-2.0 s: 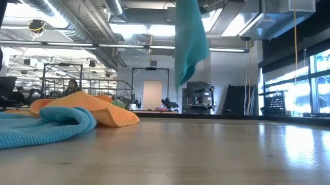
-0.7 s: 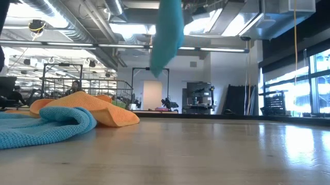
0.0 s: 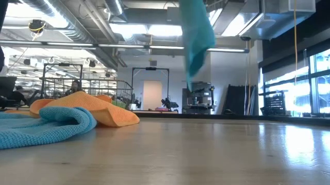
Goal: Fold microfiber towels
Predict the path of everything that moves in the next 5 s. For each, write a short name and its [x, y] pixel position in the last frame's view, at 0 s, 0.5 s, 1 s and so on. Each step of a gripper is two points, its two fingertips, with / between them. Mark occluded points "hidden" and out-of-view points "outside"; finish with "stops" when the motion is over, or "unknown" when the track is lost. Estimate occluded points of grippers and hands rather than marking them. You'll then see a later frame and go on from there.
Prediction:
teal microfiber towel: [196, 32] [193, 34] [190, 37] [190, 36] [203, 23] [192, 20] [188, 26] [189, 27] [184, 24] [190, 23] [192, 22]

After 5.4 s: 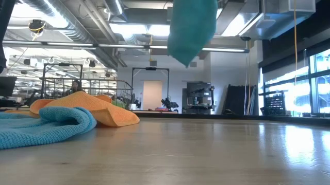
teal microfiber towel: [193, 22] [202, 24] [207, 27] [194, 32] [178, 36] [164, 37] [152, 36] [144, 35] [142, 34] [139, 32] [135, 25]

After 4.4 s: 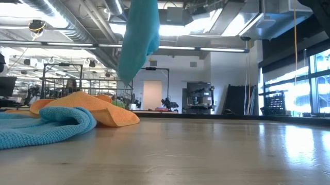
teal microfiber towel: [140, 34] [136, 27] [131, 20] [128, 16] [125, 17] [138, 35] [164, 45] [186, 47] [193, 47] [209, 53] [225, 61]
robot's left gripper: outside outside outside outside outside outside outside outside [165, 6]/[165, 6] [172, 5]/[173, 2] [182, 3]/[183, 1]
robot's right gripper: outside outside outside outside [161, 3]/[161, 4] [177, 30]/[177, 30] [205, 23]/[205, 23] [214, 14]/[214, 14] [221, 10]/[221, 10] [223, 7]/[223, 7] [226, 4]/[225, 4]

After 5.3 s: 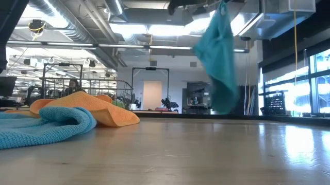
teal microfiber towel: [219, 59] [211, 62] [204, 64] [203, 65] [209, 64] [215, 62] [214, 60] [211, 58] [210, 55] [208, 53] [211, 49]
robot's left gripper: outside outside outside outside [200, 12]/[205, 10] [198, 14]/[204, 12] outside [201, 7]/[211, 2] [188, 31]/[197, 29] [178, 37]/[187, 36] [175, 41]/[181, 41]
robot's right gripper: [225, 2]/[225, 2] [224, 1]/[224, 1] [219, 6]/[219, 6] outside outside outside [214, 0]/[214, 1] outside outside outside outside

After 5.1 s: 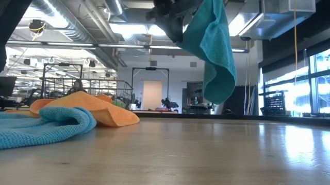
teal microfiber towel: [212, 48] [215, 48] [217, 47] [219, 46] [219, 45] [223, 47] [225, 49] [224, 51] [214, 50] [195, 72] [190, 79]
robot's left gripper: [175, 41]/[179, 42] [170, 31]/[170, 31] [179, 5]/outside [184, 26]/[189, 18] [189, 30]/[196, 23] [194, 38]/[200, 31] [193, 39]/[200, 33] [191, 43]/[191, 42] [168, 39]/[168, 39] [159, 46]/[159, 46] [158, 40]/[158, 40]
robot's right gripper: outside outside outside outside outside outside outside outside outside [224, 34]/[224, 35] [222, 40]/[222, 40]

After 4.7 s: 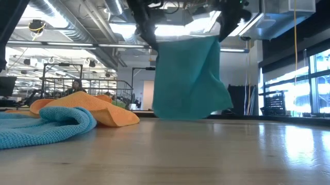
teal microfiber towel: [189, 79] [190, 79] [183, 82] [184, 77] [182, 76] [192, 77] [226, 83] [202, 74] [205, 65] [201, 63] [194, 63]
robot's left gripper: [156, 47]/[156, 47] [156, 45]/[156, 45] [148, 52]/[148, 52] [144, 39]/[144, 39] [144, 37]/[144, 37] [141, 36]/[141, 36] [154, 23]/[154, 23] outside outside outside outside
robot's right gripper: [219, 42]/[219, 42] [226, 39]/[226, 39] [234, 62]/[234, 62] [221, 40]/[221, 40] [216, 39]/[216, 40] [224, 46]/[224, 46] [213, 31]/[213, 31] [207, 13]/[207, 14] [205, 3]/[205, 3] outside outside

